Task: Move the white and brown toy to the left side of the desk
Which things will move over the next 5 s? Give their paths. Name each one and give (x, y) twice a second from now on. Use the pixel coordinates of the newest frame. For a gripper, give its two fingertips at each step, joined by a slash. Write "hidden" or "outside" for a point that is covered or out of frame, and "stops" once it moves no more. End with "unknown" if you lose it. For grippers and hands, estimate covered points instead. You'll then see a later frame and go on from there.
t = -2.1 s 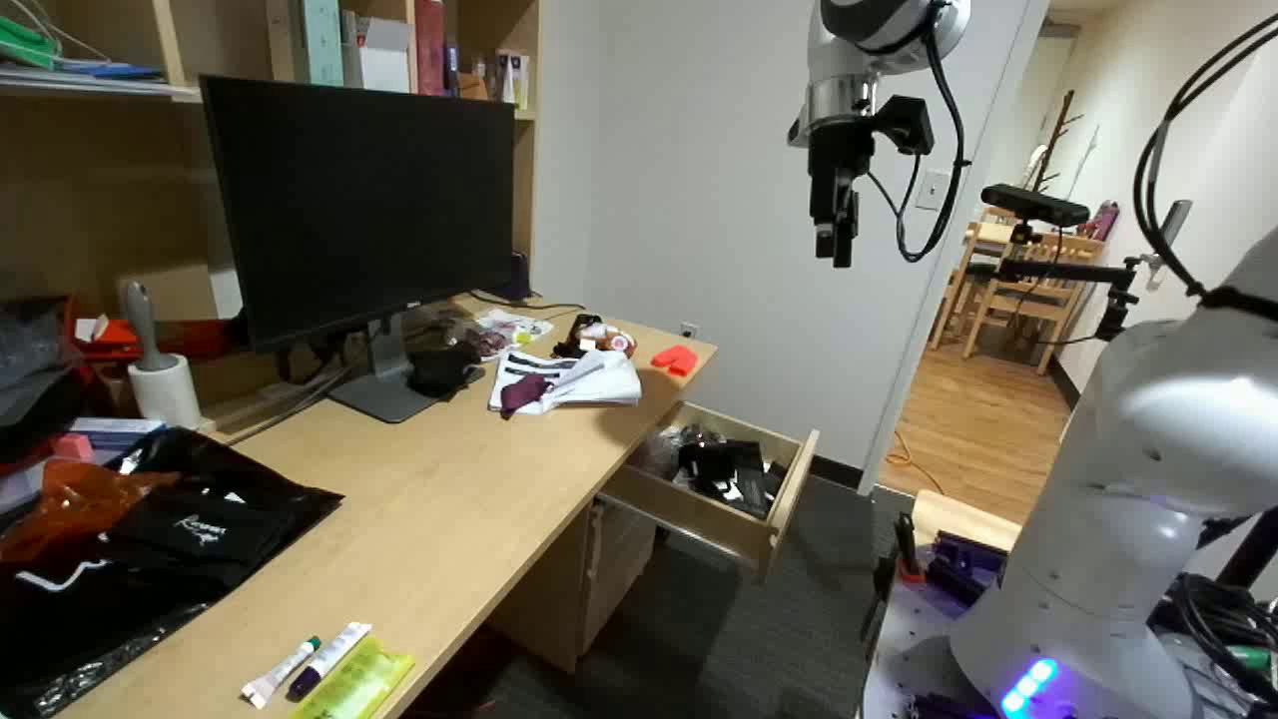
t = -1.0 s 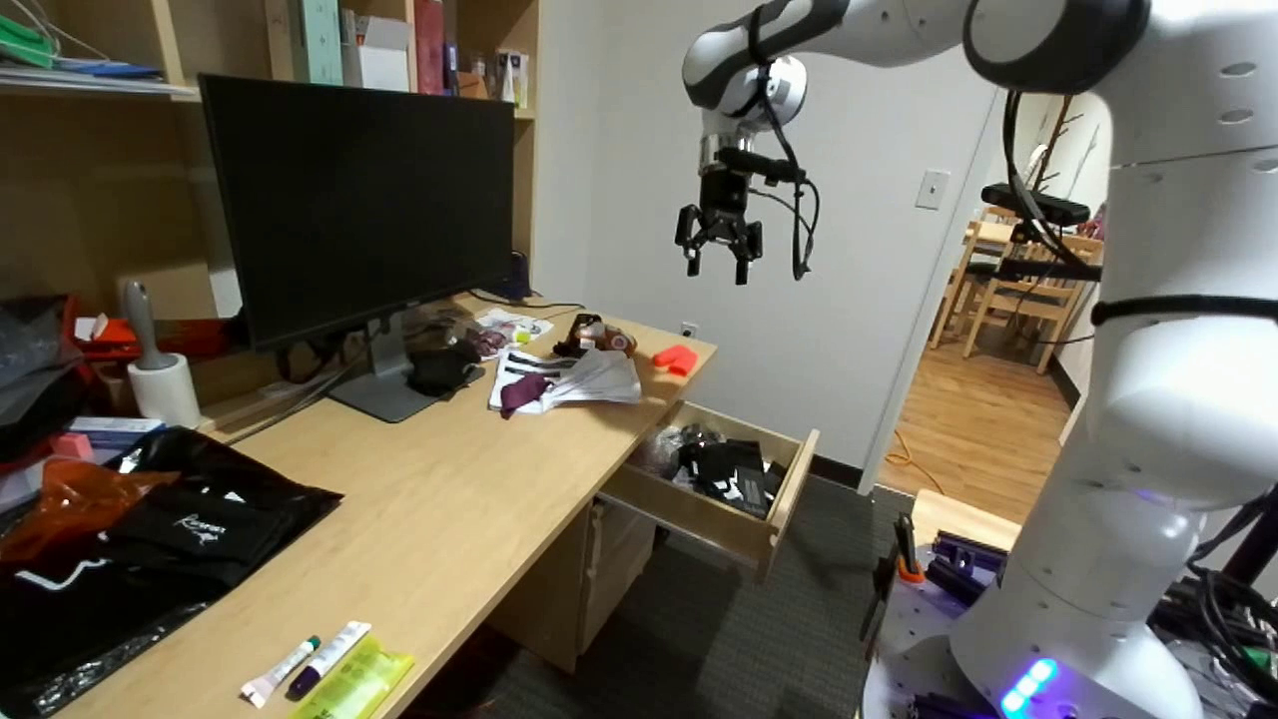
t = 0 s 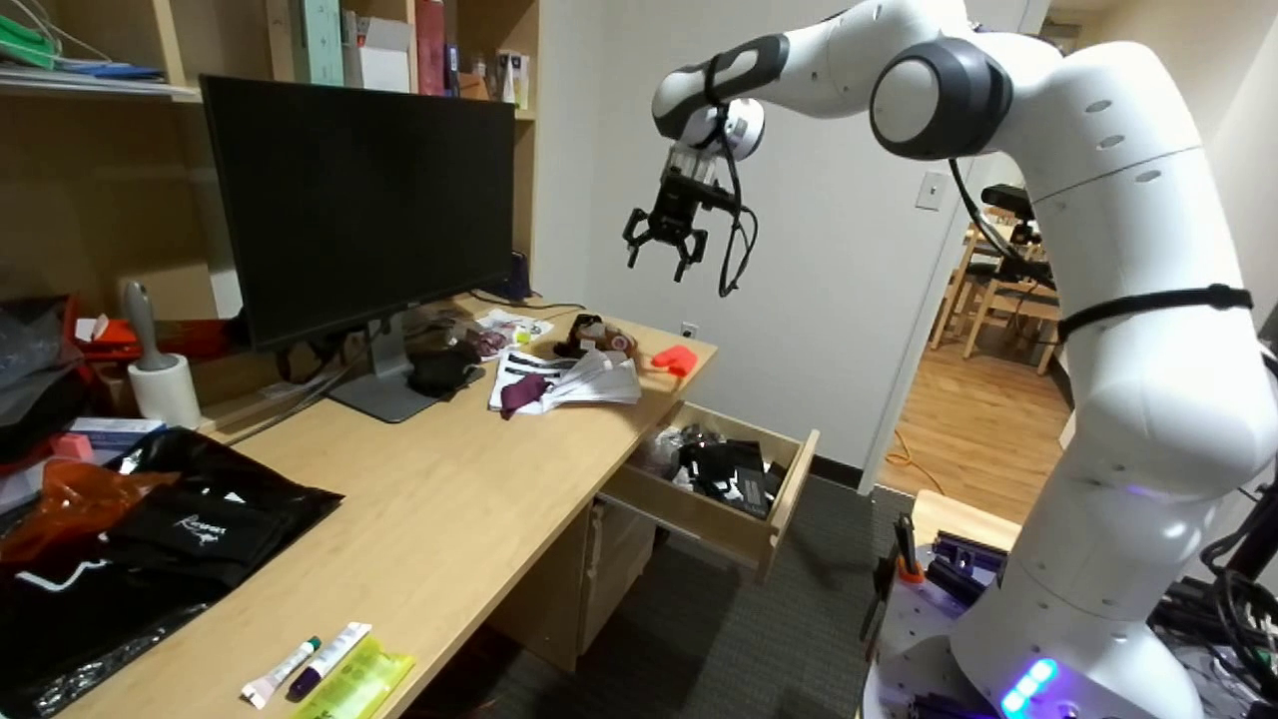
gripper: (678, 281)/(636, 268) (639, 295)/(602, 279) (642, 295)/(608, 277) (646, 294)/(614, 275) (644, 308)/(614, 289) (637, 327)/(606, 309) (630, 346)/(599, 329) (636, 353)/(613, 341) (619, 331)/(612, 327) (581, 283)/(579, 281) (565, 275)/(551, 265)

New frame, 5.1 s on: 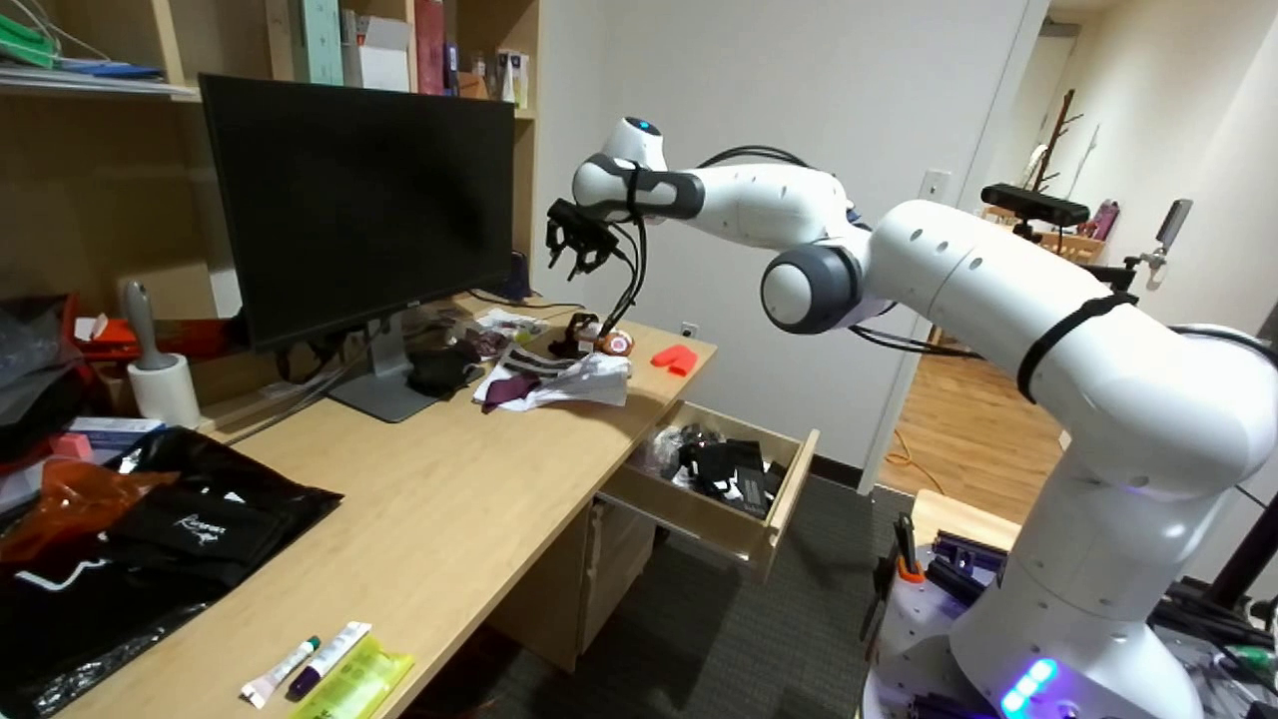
white and brown plush toy: (605, 342) (605, 342) (605, 341) (605, 340) (604, 336) (582, 296) (553, 274) (541, 280) (529, 299) (507, 327) (497, 336)
gripper: (571, 279)/(554, 268) (618, 318)/(587, 300) (630, 344)/(598, 327) (624, 349)/(599, 332) (613, 342)/(602, 333) (596, 295)/(593, 292) (555, 269)/(551, 266) (549, 277)/(545, 275) (542, 298)/(536, 296) (514, 326)/(508, 325) (511, 329)/(505, 328)

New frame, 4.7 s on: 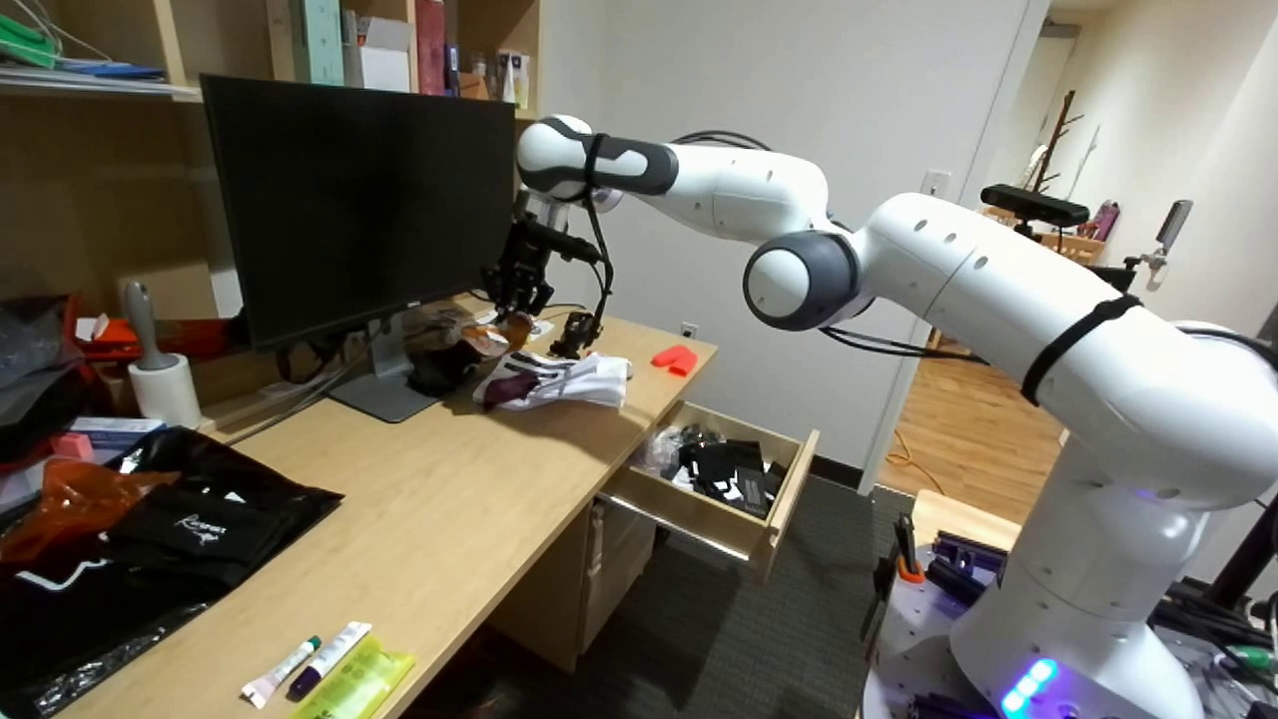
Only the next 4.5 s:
white and brown plush toy: (497, 336) (491, 341) (401, 426) (391, 437) (374, 486) (363, 527) (353, 566) stops
gripper: (507, 330)/(501, 329) (504, 334)/(498, 333) (414, 410)/(407, 411) (400, 430)/(393, 431) (385, 466)/(379, 468) (372, 549)/(366, 554) (364, 558)/(356, 564) (366, 503)/(333, 522) (378, 398)/(326, 409) (414, 313)/(362, 308)

